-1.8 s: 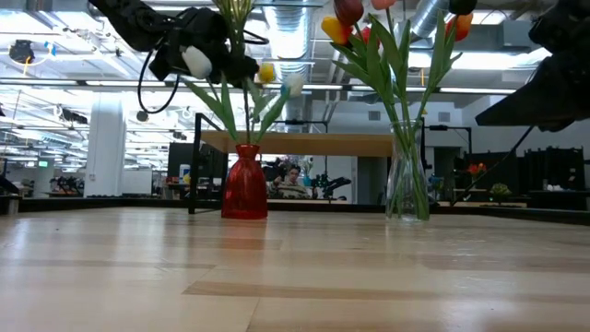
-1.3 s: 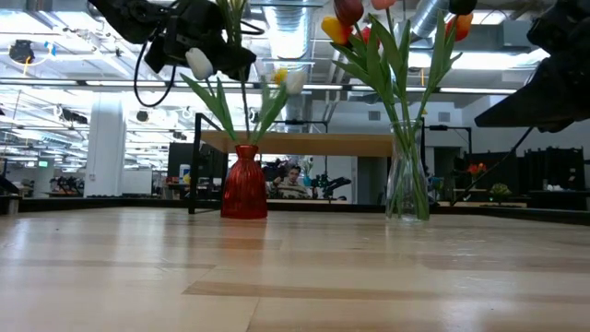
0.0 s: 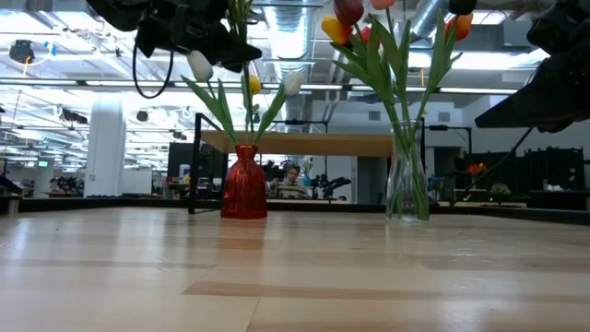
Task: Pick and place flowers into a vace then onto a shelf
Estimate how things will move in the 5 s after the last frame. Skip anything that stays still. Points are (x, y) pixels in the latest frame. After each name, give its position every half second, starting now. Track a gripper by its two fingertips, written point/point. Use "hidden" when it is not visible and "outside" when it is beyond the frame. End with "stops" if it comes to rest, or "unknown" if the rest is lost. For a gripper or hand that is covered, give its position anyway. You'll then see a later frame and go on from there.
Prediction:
purple flower bunch: (239, 25) (216, 24) (208, 33) (211, 33) (211, 32) (213, 32) (213, 32) (215, 31) (219, 29) (224, 27) (202, 23)
robot's left gripper: (259, 56)/(259, 56) (234, 46)/(234, 46) (234, 64)/(234, 64) (236, 59)/(236, 59) (237, 57)/(237, 57) (240, 56)/(240, 56) (240, 58)/(240, 57) (240, 53)/(237, 51) (242, 49)/(238, 46) (244, 40)/(243, 40) (231, 11)/(231, 11)

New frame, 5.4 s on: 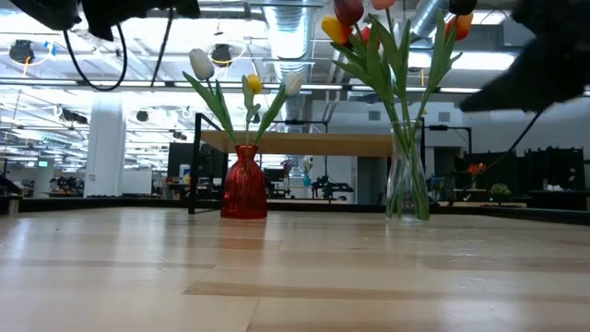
purple flower bunch: (170, 18) (136, 15) (103, 12) (62, 15) (39, 19) (40, 20) (51, 23) hidden hidden hidden (269, 11)
robot's right gripper: (458, 112)/(458, 112) (387, 60)/(387, 60) outside outside outside outside outside outside outside outside outside

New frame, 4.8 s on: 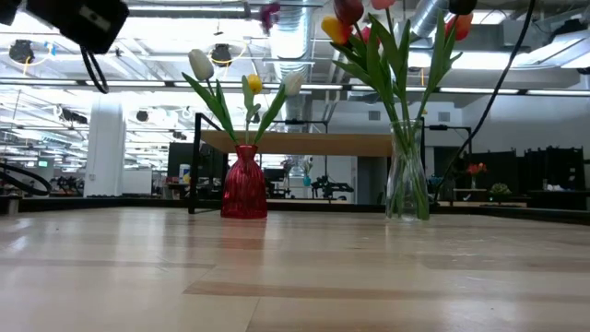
purple flower bunch: (269, 11) hidden hidden (261, 14) (260, 19) (261, 24) (261, 28) (256, 33) (254, 42) (247, 54) (237, 70)
robot's right gripper: outside outside outside outside outside outside outside (251, 2)/(251, 2) (246, 25)/(246, 25) (244, 20)/(244, 21) (248, 21)/(246, 26)

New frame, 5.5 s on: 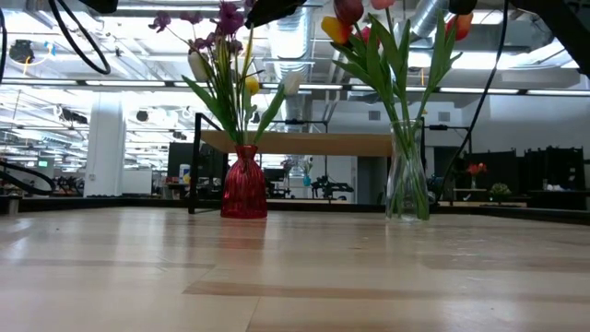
robot's right gripper: (250, 21)/(247, 28) (262, 28)/(258, 34) outside outside outside outside (524, 19)/(518, 42) (464, 92)/(474, 107) (415, 138)/(435, 144) (394, 132)/(422, 139) (387, 155)/(420, 157)

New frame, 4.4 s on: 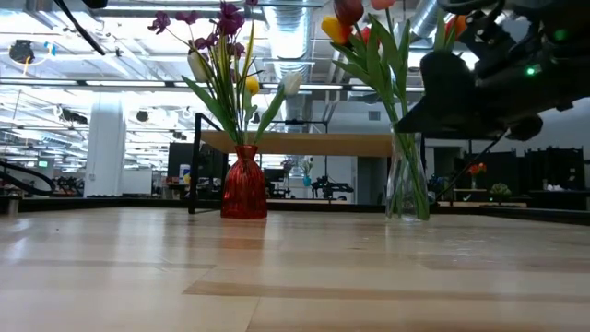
clear glass vase with tulips: (403, 115) (403, 115) (403, 115) (403, 115) (403, 115) (402, 116) (401, 116) (403, 116) (404, 109) (408, 92) (408, 72)
robot's right gripper: (396, 131)/(422, 137) (387, 154)/(420, 157) (391, 154)/(423, 155) (389, 155)/(422, 154) (380, 149)/(412, 147) (379, 151)/(410, 148) (382, 153)/(407, 150) (386, 153)/(403, 151) (386, 153)/(403, 151) (385, 140)/(402, 141) (386, 97)/(402, 102)

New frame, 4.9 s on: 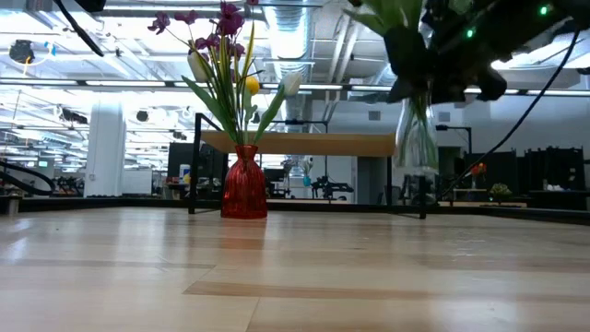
clear glass vase with tulips: (411, 78) (395, 46) (381, 34) (366, 56) (361, 70) stops
robot's right gripper: (387, 104)/(404, 108) (376, 62)/(389, 68) (354, 42)/(364, 48) (347, 79)/(356, 85) (342, 95)/(351, 99) (345, 101)/(354, 104) (346, 101)/(355, 104) (339, 90)/(349, 94) (342, 95)/(351, 99) (343, 99)/(354, 104) (341, 104)/(355, 109)

